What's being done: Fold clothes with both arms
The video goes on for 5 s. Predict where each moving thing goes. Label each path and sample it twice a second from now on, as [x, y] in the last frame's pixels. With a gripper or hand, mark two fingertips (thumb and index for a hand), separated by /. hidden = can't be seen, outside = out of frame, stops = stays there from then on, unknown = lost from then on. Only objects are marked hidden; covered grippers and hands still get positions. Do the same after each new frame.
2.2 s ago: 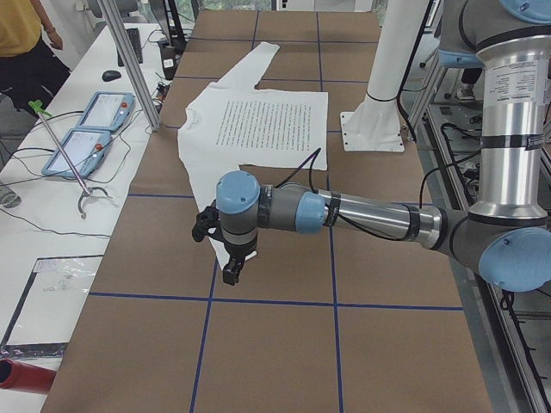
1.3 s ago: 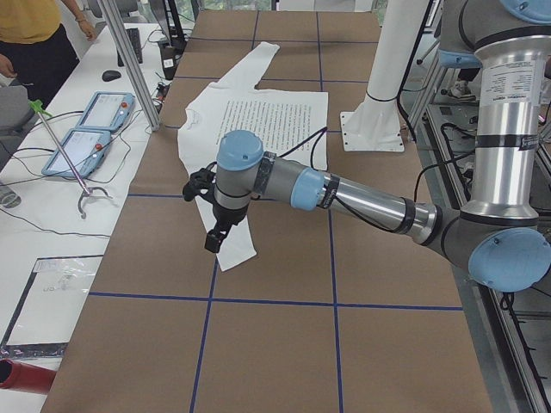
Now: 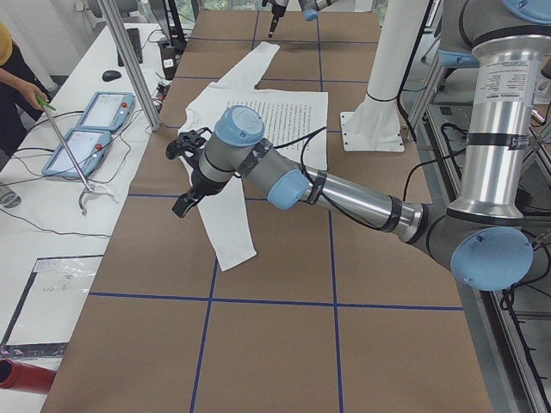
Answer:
hand on the right: outside outside [38, 73]/[44, 77] outside outside outside outside outside outside outside [87, 38]/[89, 46]
robot's left gripper: [180, 215]/[204, 195] [181, 216]/[205, 196] [184, 216]/[207, 197] [185, 218]/[209, 198] [187, 219]/[211, 199] [188, 220]/[212, 200] [192, 224]/[215, 204] [193, 227]/[215, 206] [193, 232]/[215, 211] [194, 238]/[215, 215] [191, 235]/[211, 212]
robot's right gripper: [271, 39]/[272, 34] [271, 46]/[272, 41] [272, 47]/[273, 44] [274, 48]/[275, 46] [275, 49]/[275, 48] [267, 43]/[267, 43] [243, 35]/[243, 35] [223, 56]/[223, 56] [218, 110]/[218, 110] [228, 133]/[230, 126] [220, 120]/[224, 107]

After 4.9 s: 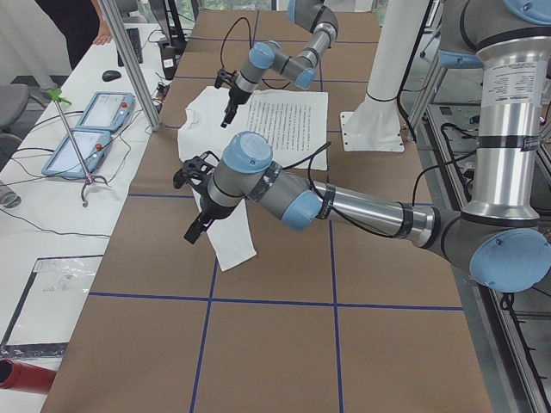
white long-sleeved printed shirt: [243, 146] [243, 146] [243, 146] [243, 146] [243, 146] [243, 146] [243, 146] [243, 144] [244, 140] [246, 135] [248, 132]
reacher tool with green handle: [75, 147] [67, 131] [49, 95] [31, 58] [20, 40] [13, 37] [23, 63] [29, 84] [23, 89] [18, 95] [17, 97]
hand on the left: outside [10, 17]/[6, 23] [8, 33]/[5, 39] [6, 50]/[3, 55] outside outside outside [22, 30]/[26, 39] outside outside outside
hand on the right: [96, 39]/[96, 45] [68, 32]/[72, 42] [50, 20]/[54, 27] [32, 8]/[36, 12] [30, 3]/[34, 7] [40, 5]/[43, 11] [32, 18]/[37, 28] [30, 29]/[36, 41] [43, 33]/[49, 43] [56, 38]/[61, 45] [59, 36]/[65, 43]
robot's left gripper: [191, 239]/[212, 216] [207, 228]/[225, 207] [225, 252]/[242, 234] [235, 260]/[252, 244] [241, 258]/[255, 246] [244, 259]/[257, 248] [247, 257]/[253, 251] [248, 242]/[248, 242] [224, 205]/[224, 205] [210, 135]/[210, 135] [232, 96]/[232, 96]
robot's right gripper: [223, 127]/[226, 114] [225, 87]/[228, 77] [245, 51]/[244, 41] [256, 39]/[253, 30] [256, 39]/[254, 29] stops

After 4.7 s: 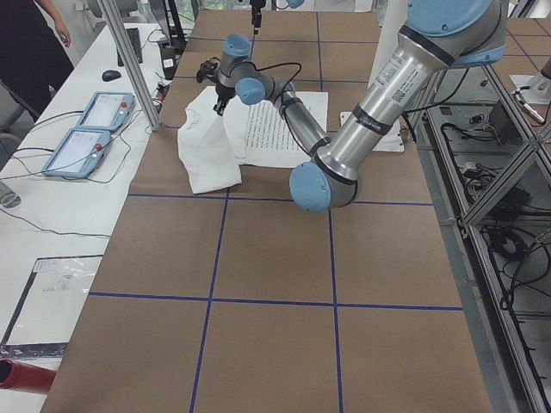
reacher tool with green handle: [15, 97] [19, 97] [22, 97] [22, 98] [22, 99] [22, 100] [22, 101] [26, 90] [39, 61] [52, 32] [61, 17]
hand on the left: outside outside outside outside outside [5, 71]/[4, 78] outside outside outside [65, 18]/[69, 30] [65, 31]/[67, 42]
hand on the right: [62, 40]/[67, 46] [57, 34]/[62, 40] [53, 28]/[58, 34] [60, 30]/[65, 37] [63, 29]/[68, 36] [64, 28]/[69, 36] [50, 32]/[55, 39] [48, 33]/[53, 40] [56, 29]/[60, 37] [64, 25]/[67, 34] [68, 20]/[72, 29]
robot's left gripper: [220, 115]/[220, 115] [242, 86]/[242, 86] [255, 84]/[255, 84] [258, 97]/[263, 88] [267, 128]/[277, 113] [291, 159]/[298, 143] [318, 175]/[322, 159] [324, 173]/[327, 163] [328, 162]/[328, 162] [328, 164]/[328, 161] [324, 168]/[325, 160]
robot's right gripper: [256, 36]/[254, 27] [255, 34]/[254, 25] [254, 33]/[253, 24] [255, 38]/[256, 31] [279, 59]/[281, 52] [312, 75]/[313, 67] [322, 79]/[322, 70] stops

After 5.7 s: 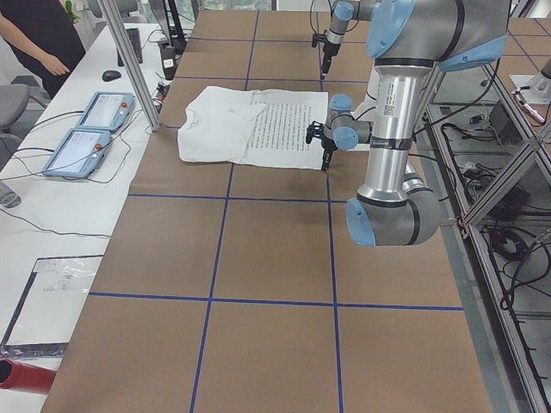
reacher tool with green handle: [69, 11] [75, 18] [81, 25] [69, 34] [51, 46] [38, 65] [28, 78] [23, 76] [18, 74] [16, 79] [17, 93]
hand on the left: [65, 68]/[64, 75] [47, 65]/[47, 73] [28, 63]/[31, 70] [29, 38]/[33, 49] [32, 18]/[37, 33] [16, 39]/[21, 50] [4, 53]/[9, 62] outside outside outside outside
hand on the right: [69, 13]/[74, 20] [71, 14]/[76, 21] [73, 14]/[79, 22] [56, 16]/[63, 26] [41, 20]/[48, 31] [52, 27]/[57, 36] [62, 33]/[66, 40] [71, 36]/[75, 43] [80, 39]/[84, 46] [85, 43]/[90, 49] [85, 48]/[92, 51]
robot's left gripper: [323, 171]/[324, 165] [323, 165]/[323, 165] [323, 152]/[323, 152] [323, 149]/[323, 149] [323, 149]/[323, 149] [323, 149]/[323, 149] [326, 138]/[326, 138] [336, 108]/[336, 108] [290, 109]/[290, 109] [241, 122]/[241, 122] [216, 140]/[216, 140]
robot's right gripper: [322, 81]/[323, 72] [322, 81]/[323, 73] [324, 87]/[324, 79] [326, 94]/[326, 89] [326, 98]/[326, 93] [325, 96]/[325, 95] [323, 86]/[323, 86] [328, 57]/[328, 57] [301, 48]/[301, 47] [260, 47]/[260, 47] [232, 65]/[232, 64]

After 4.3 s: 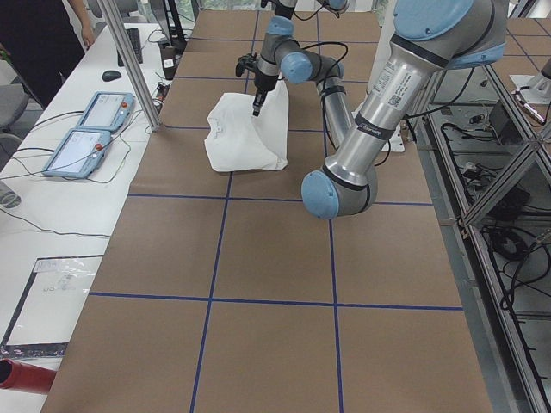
white long-sleeved printed shirt: [249, 131] [246, 131] [244, 132] [244, 132] [243, 132] [243, 132] [243, 132] [241, 134] [236, 138] [227, 145] [218, 151]
reacher tool with green handle: [15, 73] [16, 87] [17, 94] [18, 85] [18, 84] [23, 83] [28, 82] stops
hand on the right: [85, 41]/[90, 48] [85, 46]/[91, 50] [86, 48]/[94, 50] [91, 44]/[98, 45] [90, 46]/[97, 47] [82, 52]/[89, 54] [74, 59]/[82, 61] [69, 67]/[76, 69] [66, 77]/[73, 79] outside outside
robot's left gripper: [258, 115]/[258, 115] [223, 134]/[223, 134] [209, 146]/[209, 146] [206, 153]/[208, 149] [231, 158]/[241, 144] [264, 169]/[270, 154] [266, 173]/[271, 160] [268, 167]/[268, 166] [249, 174]/[250, 173] [189, 184]/[191, 182] [167, 174]/[174, 168]
robot's right gripper: [276, 46]/[276, 45] [240, 56]/[241, 56] [226, 73]/[226, 73] [224, 79]/[225, 76] [222, 81]/[228, 70] [223, 80]/[229, 69] [223, 80]/[229, 69] [223, 80]/[228, 69] [223, 79]/[228, 68] [225, 81]/[229, 70] [229, 92]/[235, 83]

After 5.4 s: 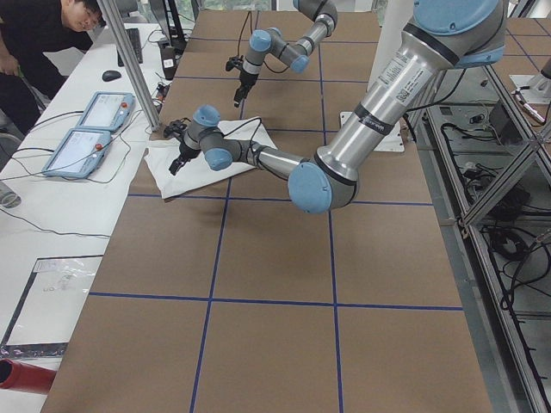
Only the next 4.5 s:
reacher tool with green handle: [28, 85] [29, 85] [29, 83] [27, 80] [23, 82] [14, 94] [14, 92] [16, 87] [14, 90] [13, 90]
hand on the left: [18, 66]/[15, 75] [21, 67]/[17, 75] [18, 64]/[14, 72] [9, 58]/[8, 65] [3, 53]/[3, 60] outside outside outside outside outside
hand on the right: outside outside outside outside [87, 42]/[95, 42] [86, 40]/[95, 40] [83, 38]/[93, 39] [82, 37]/[92, 39] [84, 36]/[95, 38] [80, 28]/[90, 30]
robot's left gripper: [173, 174]/[187, 162] [176, 175]/[189, 163] [176, 176]/[190, 164] [176, 176]/[190, 164] [176, 176]/[189, 164] [176, 176]/[189, 163] [195, 164]/[205, 148] [260, 162]/[261, 143] [280, 162]/[278, 146] [272, 161]/[270, 150]
robot's right gripper: [237, 108]/[244, 100] [244, 121]/[250, 113] [249, 125]/[254, 117] [250, 125]/[255, 118] [252, 124]/[254, 121] [252, 122]/[252, 121] [252, 118]/[252, 117] stops

